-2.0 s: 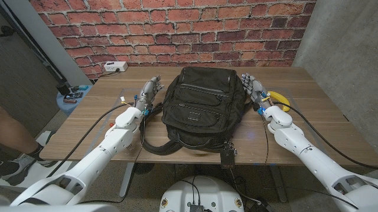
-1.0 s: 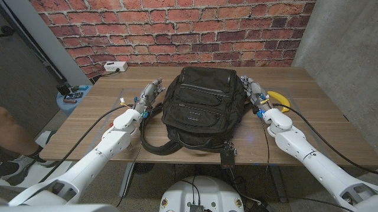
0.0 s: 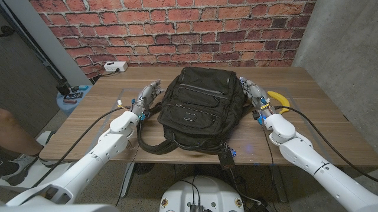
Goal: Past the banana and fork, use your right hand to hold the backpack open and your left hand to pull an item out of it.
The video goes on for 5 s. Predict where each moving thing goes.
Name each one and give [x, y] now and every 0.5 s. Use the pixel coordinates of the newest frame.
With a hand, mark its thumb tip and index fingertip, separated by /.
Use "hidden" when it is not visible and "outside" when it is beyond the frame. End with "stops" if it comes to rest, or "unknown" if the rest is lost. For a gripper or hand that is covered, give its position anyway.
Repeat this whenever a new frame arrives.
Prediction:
left robot hand: [163, 90]/[159, 81] [164, 91]/[160, 81] [164, 92]/[161, 82] [164, 92]/[162, 82] [164, 91]/[163, 81] [165, 90]/[163, 80] [163, 90]/[160, 79] [159, 90]/[156, 79] [156, 89]/[153, 79] [155, 87]/[153, 76] [156, 86]/[153, 75]
right robot hand: [242, 87]/[240, 78] [244, 90]/[243, 81] [246, 93]/[245, 83] [247, 95]/[247, 85] [248, 97]/[248, 86] [246, 97]/[245, 86] [242, 95]/[241, 87] [233, 90]/[236, 85] [227, 95]/[231, 87] [222, 101]/[227, 91] [216, 108]/[222, 96]

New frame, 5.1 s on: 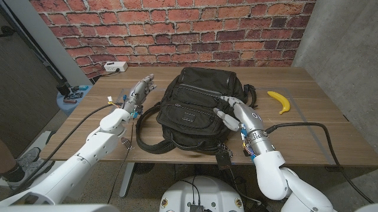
left robot hand: [156, 86]/[153, 75] [157, 87]/[154, 75] [158, 87]/[154, 75] [159, 87]/[155, 75] [159, 87]/[156, 75] [159, 86]/[157, 75] [160, 85]/[157, 74] [160, 84]/[158, 72] [161, 82]/[159, 71] [163, 82]/[160, 71] [164, 83]/[162, 71]
right robot hand: [214, 110]/[221, 97] [209, 116]/[216, 101] [206, 122]/[213, 105] [204, 127]/[211, 110] [203, 131]/[209, 114] [202, 133]/[207, 117] [200, 134]/[205, 118] [201, 135]/[205, 120] [201, 136]/[205, 121] [203, 136]/[206, 122] [207, 136]/[209, 122]

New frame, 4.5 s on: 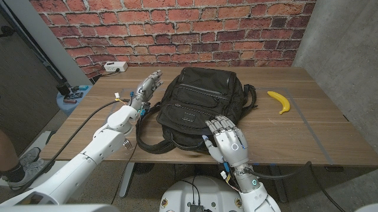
left robot hand: [163, 82]/[160, 71] [164, 83]/[162, 71] [166, 84]/[164, 72] [166, 85]/[164, 74] [165, 87]/[163, 75] [165, 88]/[163, 77] [165, 90]/[162, 79] [163, 92]/[160, 81] stops
right robot hand: [203, 136]/[206, 122] [207, 136]/[209, 122] [210, 135]/[212, 121] [209, 134]/[210, 122] [207, 131]/[207, 123] [206, 129]/[205, 122] [205, 126]/[204, 121] [204, 120]/[204, 115] [203, 112]/[203, 108] [203, 105]/[204, 101] [204, 98]/[205, 94]

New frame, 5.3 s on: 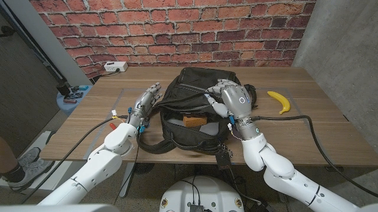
left robot hand: [162, 94]/[159, 83] [161, 96]/[157, 84] [159, 98]/[155, 85] [160, 99]/[154, 85] [158, 98]/[153, 85] [158, 96]/[153, 84] [160, 97]/[154, 85] [162, 98]/[156, 85] [163, 99]/[157, 87] [167, 100]/[161, 89] [173, 99]/[167, 89]
right robot hand: [206, 95]/[207, 90] [207, 91]/[208, 87] [209, 87]/[209, 82] [210, 82]/[211, 78] [210, 78]/[212, 73] [211, 73]/[213, 68] [211, 69]/[214, 63] [210, 67]/[213, 62] [210, 66]/[213, 61] stops

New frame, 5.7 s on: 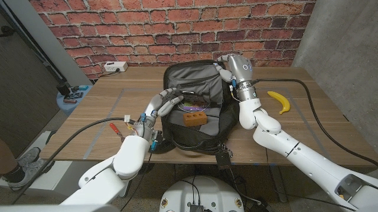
left robot hand: [182, 97]/[176, 90] [190, 101]/[181, 93] [191, 104]/[184, 96] [193, 106]/[186, 98] [195, 107]/[189, 99] [198, 108]/[190, 100] [200, 107]/[192, 100] [201, 106]/[193, 99] [203, 110]/[194, 103] [205, 113]/[195, 106] [207, 116]/[196, 109]
right robot hand: [214, 64]/[217, 59] [214, 62]/[217, 57] [213, 61]/[216, 56] [212, 60]/[214, 55] [211, 59]/[213, 55] [209, 59]/[212, 54] [208, 59]/[211, 54] [208, 59]/[210, 54] [209, 59]/[211, 55] stops

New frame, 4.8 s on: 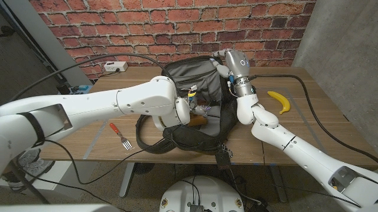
orange-brown toy brick: [195, 119] [195, 119] [196, 120] [196, 120] [196, 120] [194, 120] [192, 121] [188, 120] [183, 120] [176, 120] [171, 120]
left robot hand: [207, 115]/[196, 108] [207, 117]/[196, 110] [207, 119]/[197, 111] [207, 119]/[197, 111] [206, 118]/[196, 111] [203, 119]/[194, 111] [200, 120]/[190, 112] [196, 120]/[186, 111] [191, 119]/[182, 111] [184, 119]/[175, 111] [180, 119]/[171, 111]
right robot hand: [211, 59]/[213, 54] [212, 60]/[214, 55] [212, 61]/[214, 56] [212, 61]/[214, 57] [211, 62]/[213, 57] [209, 62]/[212, 57] [207, 62]/[209, 57] [204, 62]/[206, 57] [201, 62]/[203, 56] [198, 61]/[199, 56] [196, 61]/[197, 56]

